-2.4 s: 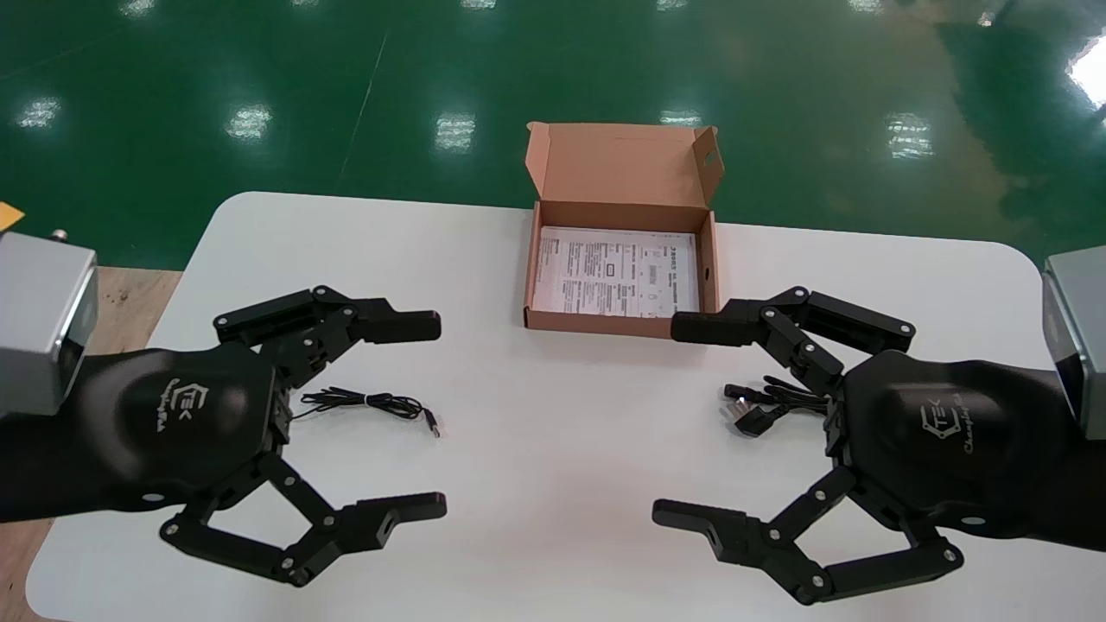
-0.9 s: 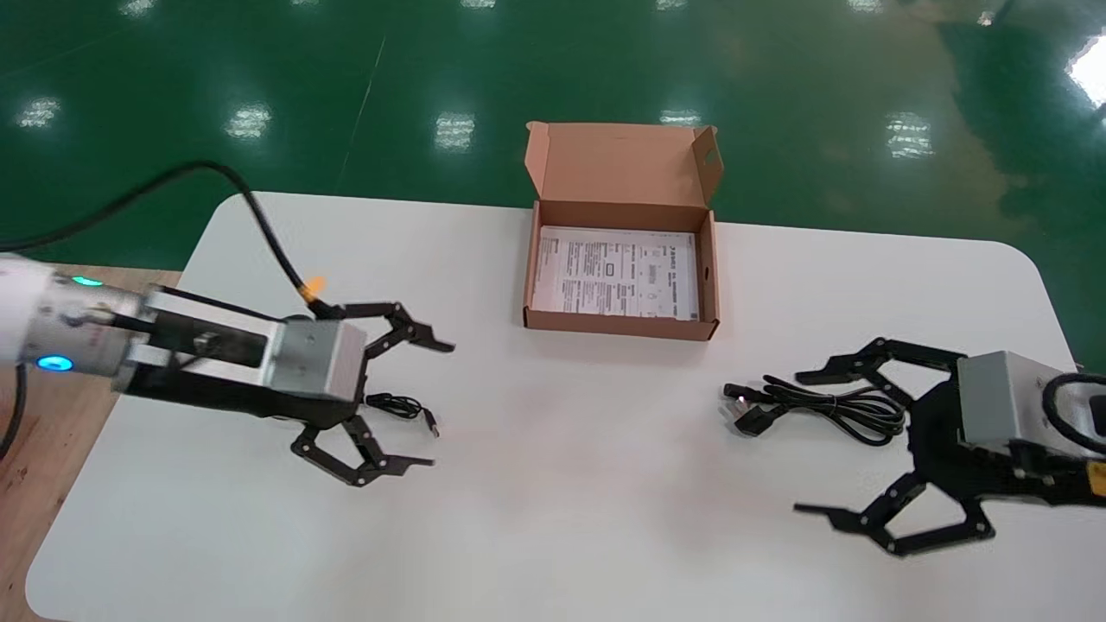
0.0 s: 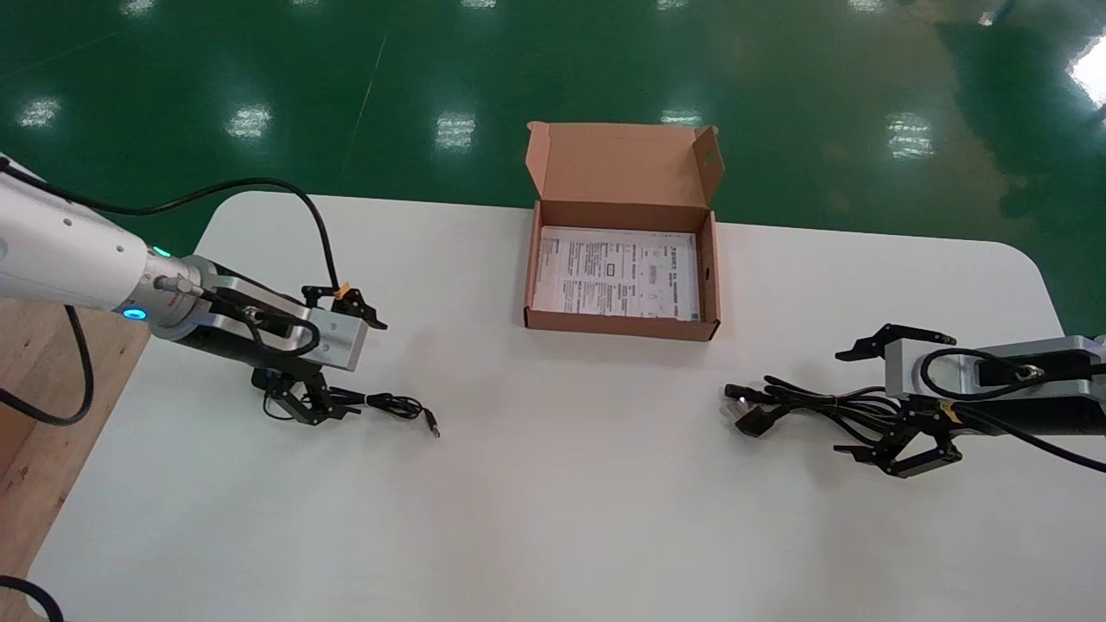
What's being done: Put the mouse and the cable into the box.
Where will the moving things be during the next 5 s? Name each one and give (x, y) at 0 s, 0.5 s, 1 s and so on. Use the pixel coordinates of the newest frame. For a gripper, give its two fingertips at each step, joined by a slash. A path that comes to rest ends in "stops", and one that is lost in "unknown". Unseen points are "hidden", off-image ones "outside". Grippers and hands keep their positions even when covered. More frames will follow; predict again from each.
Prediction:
black wired mouse: hidden hidden hidden hidden hidden hidden (372, 178) (344, 21) (367, 21) (405, 100) (569, 169)
bundled black power cable: (816, 409) (816, 409) (816, 409) (816, 409) (816, 409) (816, 406) (689, 143) (619, 223) (626, 246) stops
robot's left gripper: (354, 409)/(379, 345) (352, 414)/(375, 351) (353, 419)/(374, 357) (357, 414)/(375, 362) (365, 403)/(375, 375) (368, 338)/(371, 329) (359, 33)/(359, 24) outside outside outside (628, 110)/(629, 102)
robot's right gripper: (848, 432)/(849, 360) (844, 430)/(846, 361) (848, 433)/(849, 364) (845, 428)/(846, 369) (839, 415)/(840, 381) (833, 320)/(833, 310) (712, 156)/(712, 148) (646, 203)/(646, 196) (646, 229)/(646, 222) (659, 220)/(660, 208) (831, 146)/(840, 107)

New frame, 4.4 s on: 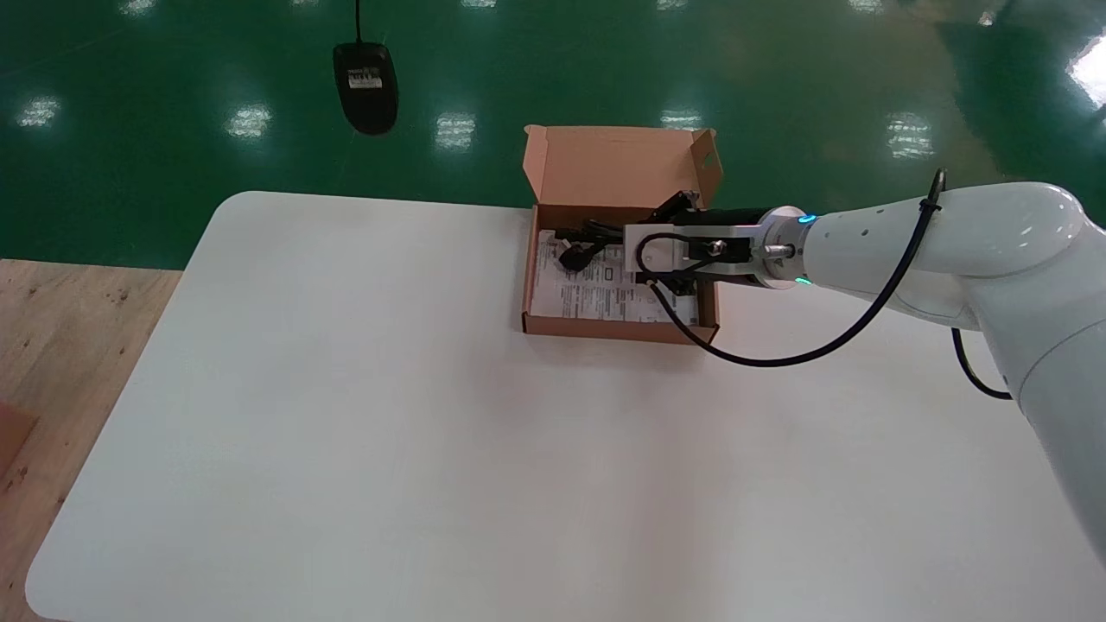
black wired mouse: (366, 88) (558, 149) (613, 252) (609, 296) stops
robot's left gripper: outside (604, 86)/(605, 78) (664, 171)/(665, 164) (636, 254)/(636, 248) (599, 281)/(600, 276) (605, 298)/(605, 283) (614, 340)/(604, 293) (586, 361)/(564, 286) (516, 402)/(495, 299) (425, 505)/(424, 358) (418, 515)/(419, 364)
robot's right gripper: (649, 231)/(650, 221) (782, 152)/(788, 121) (1000, 174)/(1021, 108) (1066, 210)/(1094, 127) (1063, 230)/(1088, 146) (1016, 229)/(1044, 148) (877, 237)/(909, 160) (777, 264)/(811, 186) (711, 333)/(739, 239) (681, 480)/(692, 339) (681, 494)/(690, 348)

